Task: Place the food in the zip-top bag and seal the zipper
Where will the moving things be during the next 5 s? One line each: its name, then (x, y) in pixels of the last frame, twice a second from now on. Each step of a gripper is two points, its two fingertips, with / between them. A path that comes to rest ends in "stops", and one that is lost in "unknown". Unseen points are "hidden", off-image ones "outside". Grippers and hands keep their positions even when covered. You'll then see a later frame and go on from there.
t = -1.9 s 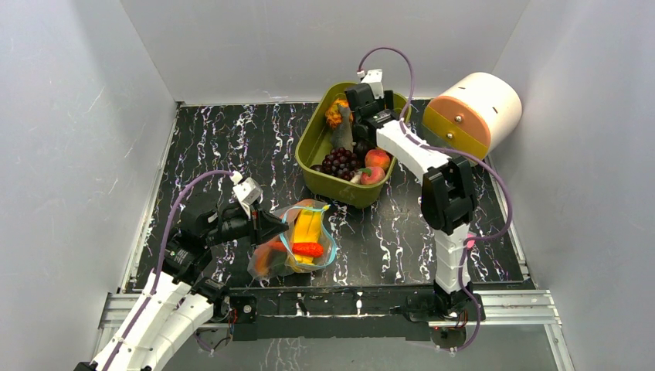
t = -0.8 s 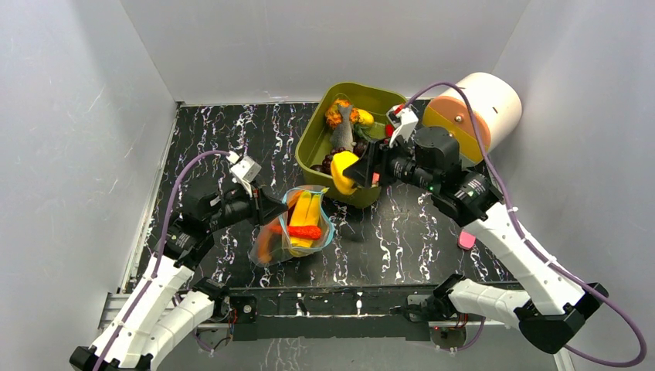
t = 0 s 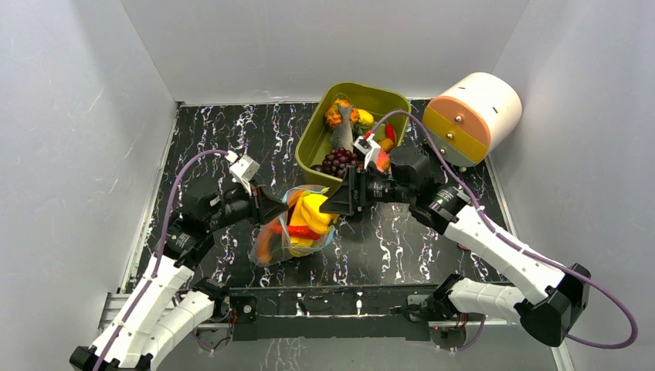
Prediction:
clear zip-top bag with blue zipper: (293, 226) (295, 229) (293, 230) (292, 235) (292, 240) (294, 244) (296, 247) (299, 250) (303, 253) (306, 250) (307, 241)
yellow bell pepper: (317, 211) (306, 220) (303, 217) (300, 224) (296, 233) (296, 237) (296, 241) (297, 244) (298, 246) (300, 244) (301, 238)
yellow bananas: (304, 222) (305, 228) (304, 229) (306, 235) (308, 242) (309, 247) (310, 252) (311, 256) (313, 258) (315, 253) (317, 244)
red-orange carrot: (297, 232) (302, 236) (302, 235) (300, 242) (297, 250) (298, 255) (299, 260) (300, 265) (301, 268) (302, 266) (303, 260)
robot's left gripper: (288, 205)/(288, 205) (288, 206)/(288, 207) (290, 205)/(290, 205) (289, 207)/(289, 208) (288, 216)/(288, 216) (287, 221)/(287, 221) (288, 224)/(288, 224) (288, 223)/(288, 224) (283, 219)/(286, 230) (277, 230)/(278, 249) (276, 235)/(277, 254)
robot's right gripper: (321, 208)/(330, 204) (306, 217)/(317, 213) (295, 220)/(309, 215) (294, 229)/(316, 215) (320, 230)/(333, 206) (340, 248)/(342, 233) (332, 242)/(333, 234) (334, 241)/(334, 241) (340, 237)/(340, 237) (343, 226)/(343, 226) (342, 205)/(342, 205)

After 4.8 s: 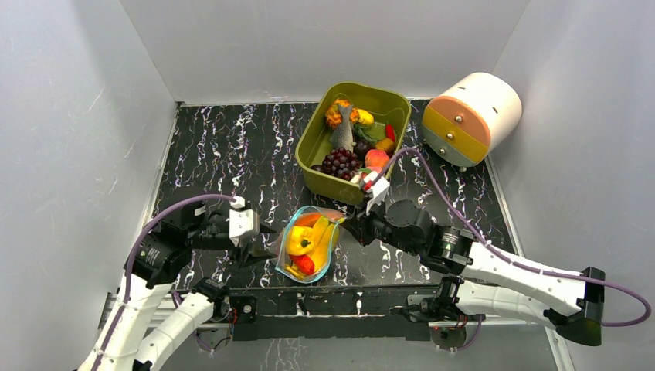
clear zip-top bag with blue zipper: (307, 244) (308, 237) (309, 231) (309, 230) (309, 228) (312, 228) (314, 230) (315, 236) (314, 239) (308, 241) (305, 243)
yellow bell pepper: (301, 240) (303, 234) (304, 229) (304, 228) (306, 226) (306, 224) (307, 224) (311, 230) (310, 233) (303, 235) (299, 237)
yellow bananas: (316, 247) (319, 239) (321, 233) (321, 232) (322, 229) (324, 229) (326, 233) (328, 242) (326, 247) (320, 249) (317, 251)
red-orange carrot: (302, 262) (305, 255) (307, 249) (308, 248) (309, 245) (307, 244) (306, 245) (307, 248) (305, 251) (297, 254) (293, 256)
robot's left gripper: (277, 233)/(278, 253) (277, 237)/(278, 256) (285, 230)/(289, 247) (285, 231)/(289, 251) (284, 207)/(292, 228) (291, 214)/(293, 218) (277, 215)/(277, 215) (279, 223)/(279, 223) (281, 224)/(281, 224) (283, 207)/(287, 217) (299, 191)/(301, 205)
robot's right gripper: (340, 222)/(340, 222) (342, 203)/(342, 203) (338, 202)/(338, 202) (338, 201)/(338, 201) (341, 198)/(341, 198) (343, 197)/(343, 197) (355, 204)/(355, 204) (347, 224)/(348, 223) (346, 226)/(347, 225) (343, 221)/(343, 221) (333, 217)/(333, 217)

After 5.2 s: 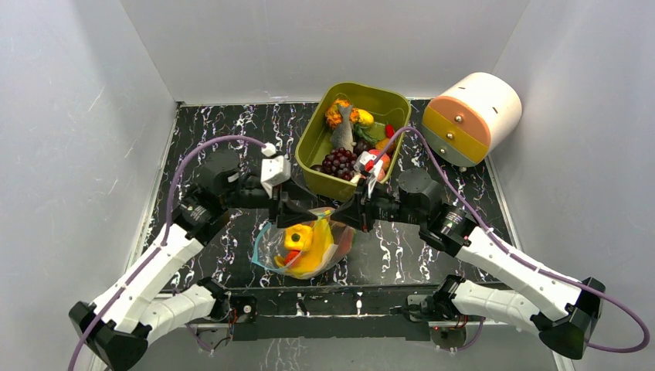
robot's left gripper: (317, 201)/(318, 216) (327, 213)/(327, 215) stops

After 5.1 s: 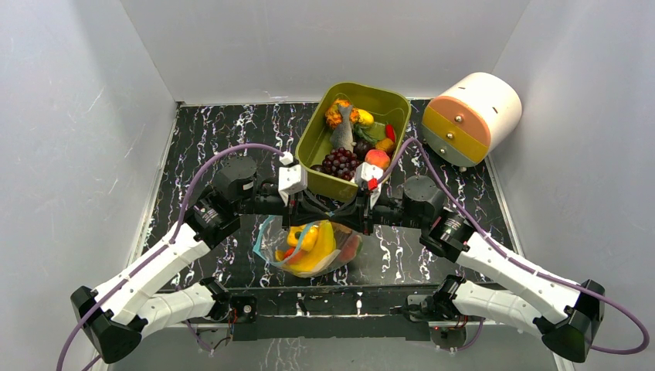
clear zip-top bag with blue zipper: (309, 243) (311, 243) (313, 243) (316, 244) (321, 242) (323, 241) (320, 241) (319, 240) (320, 239) (311, 245) (310, 248)
yellow bell pepper: (303, 237) (305, 237) (308, 237) (311, 238) (315, 237) (317, 234) (314, 233) (313, 232) (313, 230) (305, 238) (304, 240)
red-orange carrot: (292, 253) (294, 253) (297, 255) (301, 258) (305, 254) (305, 249) (301, 248) (299, 248) (301, 249) (294, 255) (293, 256)
robot's left gripper: (329, 214)/(329, 216) (328, 214)/(328, 214) (328, 215)/(328, 215) (327, 217)/(327, 217) (328, 218)/(328, 218) (324, 218)/(324, 218) (321, 219)/(321, 220) (316, 221)/(316, 222) (312, 224)/(313, 224) (309, 229)/(309, 229) (308, 231)/(308, 231)
robot's right gripper: (328, 217)/(328, 217) (331, 217)/(331, 217) (336, 217)/(336, 217) (330, 222)/(332, 214) (328, 220)/(328, 220) (332, 217)/(332, 217) (336, 215)/(336, 215) (343, 211)/(343, 211) (351, 205)/(351, 205) (351, 213)/(355, 205) (336, 231)/(338, 209)

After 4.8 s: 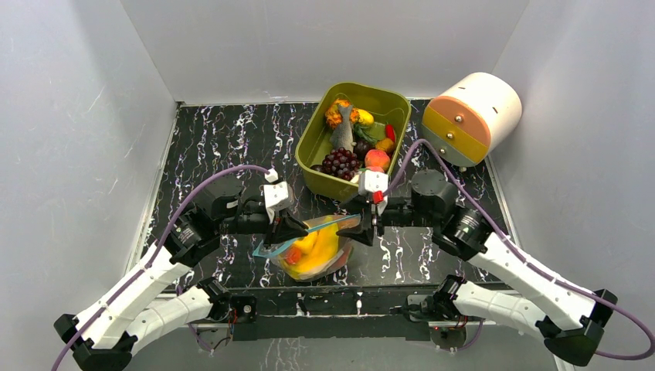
clear zip-top bag with blue zipper: (310, 247) (310, 249) (313, 247) (318, 246) (323, 243) (331, 239) (337, 236) (337, 237) (316, 248) (303, 249) (296, 239)
yellow bell pepper: (304, 240) (304, 241) (307, 237) (311, 233) (316, 231) (323, 228) (330, 225) (330, 226) (308, 235) (292, 233) (286, 226)
yellow bananas: (320, 251) (321, 253) (324, 250) (328, 249) (334, 245) (342, 240) (349, 237) (350, 237) (328, 248) (311, 246) (300, 237)
red-orange carrot: (293, 255) (293, 256) (295, 254) (299, 251) (305, 250) (315, 246) (323, 243) (323, 244) (300, 252) (286, 244) (278, 228)
robot's left gripper: (308, 231)/(308, 231) (309, 231)/(309, 232) (309, 230)/(309, 230) (305, 231)/(305, 231) (301, 234)/(301, 234) (299, 235)/(299, 235) (297, 235)/(297, 235) (291, 238)/(291, 238) (268, 242)/(268, 242) (267, 224)/(267, 224) (249, 203)/(249, 203)
robot's right gripper: (336, 231)/(337, 210) (329, 229)/(329, 221) (334, 222)/(334, 222) (341, 217)/(341, 217) (347, 212)/(347, 212) (355, 209)/(355, 209) (373, 204)/(373, 204) (367, 212)/(367, 212) (343, 228)/(343, 228) (321, 214)/(321, 213) (316, 210)/(330, 182)

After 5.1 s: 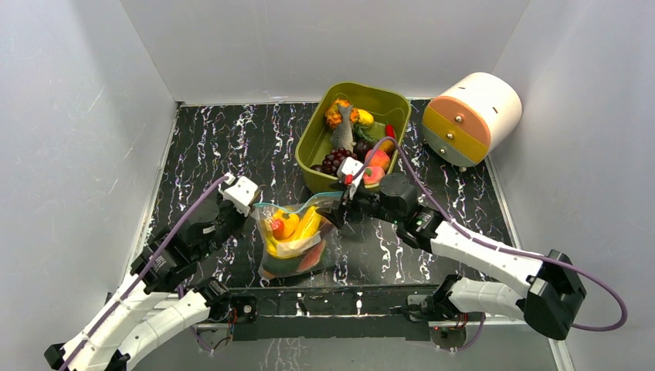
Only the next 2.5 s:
clear zip-top bag with blue zipper: (295, 237) (288, 231) (276, 225) (273, 224) stops
yellow bell pepper: (286, 224) (273, 219) (259, 218) (253, 222) (249, 224) (247, 224)
yellow bananas: (298, 235) (286, 227) (271, 222) (264, 214) (259, 214) (256, 213)
red-orange carrot: (276, 225) (266, 220) (253, 216) (249, 215) hidden hidden
robot's left gripper: (253, 204)/(253, 205) (240, 201)/(240, 201) (226, 200)/(226, 200) (213, 196)/(233, 203) (229, 187)/(262, 200) (253, 192)/(282, 198)
robot's right gripper: (316, 209)/(326, 187) (333, 201)/(351, 170) (338, 201)/(358, 171) (339, 203)/(359, 175) (346, 192)/(372, 178) (356, 191)/(384, 186)

